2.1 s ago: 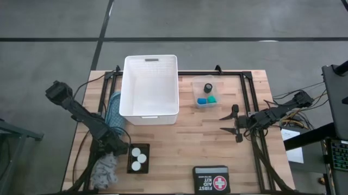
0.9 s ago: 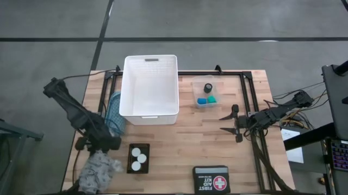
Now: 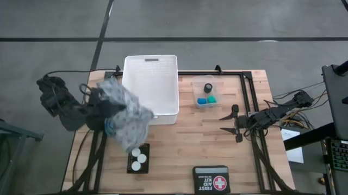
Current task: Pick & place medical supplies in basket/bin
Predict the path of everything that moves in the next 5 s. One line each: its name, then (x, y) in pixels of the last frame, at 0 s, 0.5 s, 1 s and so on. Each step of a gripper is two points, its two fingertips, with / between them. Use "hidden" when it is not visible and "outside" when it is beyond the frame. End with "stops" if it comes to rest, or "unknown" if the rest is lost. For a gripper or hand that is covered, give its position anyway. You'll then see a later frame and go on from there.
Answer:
gray patterned cloth: (125, 115) (115, 79) (128, 70) (143, 75) (147, 89) (146, 95) (146, 99) (148, 100) (149, 99) stops
robot's left gripper: (126, 108)/(128, 108) (117, 72)/(121, 74) (129, 64)/(134, 65) (142, 66)/(147, 68) (145, 79)/(149, 79) (142, 85)/(147, 85) (143, 90)/(147, 90) (144, 95)/(149, 95) (143, 97)/(154, 94) (143, 95)/(154, 93) (139, 80)/(150, 78)

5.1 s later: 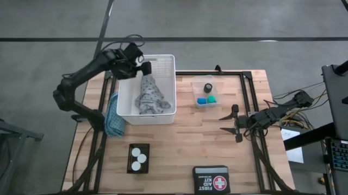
gray patterned cloth: (151, 97) (151, 97) (151, 97) (152, 97) (152, 97) (159, 98) (162, 98) stops
white plastic basket: (147, 89) (147, 89) (148, 89) (149, 89) (149, 89) (158, 89) (161, 89) stops
robot's left gripper: (136, 77)/(148, 75) (118, 73)/(131, 70) (108, 76)/(121, 74) (100, 83)/(114, 81) (104, 92)/(117, 89) (121, 92)/(131, 89) (112, 99)/(124, 97) (110, 105)/(122, 104) (113, 109)/(125, 107) (114, 110)/(125, 109) (116, 108)/(127, 109)

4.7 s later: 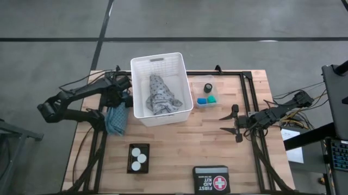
blue patterned cloth: (117, 113) (118, 113) (119, 112) (120, 112) (119, 111) (119, 111) (119, 110) (120, 110) (121, 107) (121, 97) (119, 76)
robot's left gripper: (116, 107)/(127, 108) (116, 108)/(127, 110) (118, 108)/(129, 110) (121, 104)/(130, 108) (120, 107)/(129, 111) (119, 108)/(128, 112) (122, 109)/(125, 111) (124, 107)/(128, 108) (120, 102)/(125, 103) (117, 95)/(121, 96) (114, 78)/(118, 78)

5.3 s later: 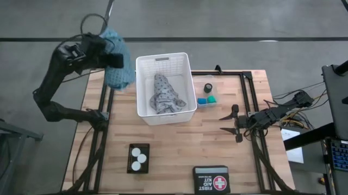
blue patterned cloth: (117, 60) (132, 37) (152, 46) (156, 68) (156, 82) (154, 95) (157, 95) (165, 93) (168, 93) (168, 96) (168, 97)
robot's left gripper: (112, 61)/(117, 61) (125, 31)/(130, 32) (149, 44)/(153, 44) (151, 65)/(155, 66) (153, 83)/(157, 84) (148, 92)/(152, 92) (150, 90)/(155, 90) (163, 82)/(167, 83) (163, 94)/(167, 96) (163, 96)/(169, 98) (161, 96)/(171, 98)

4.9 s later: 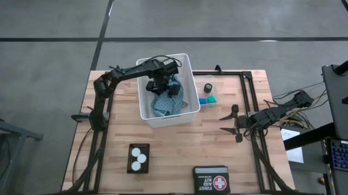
robot's left gripper: (161, 96)/(171, 98) (162, 96)/(172, 98) (163, 94)/(173, 96) (156, 71)/(166, 74) (146, 58)/(154, 60) (147, 58)/(147, 58) (137, 59)/(137, 59) (125, 67)/(125, 67) (117, 80)/(117, 80) (123, 91)/(123, 91) (129, 98)/(129, 98)

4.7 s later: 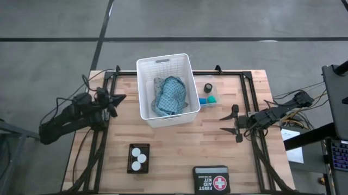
robot's left gripper: (126, 95)/(126, 95) (131, 101)/(131, 101) stops

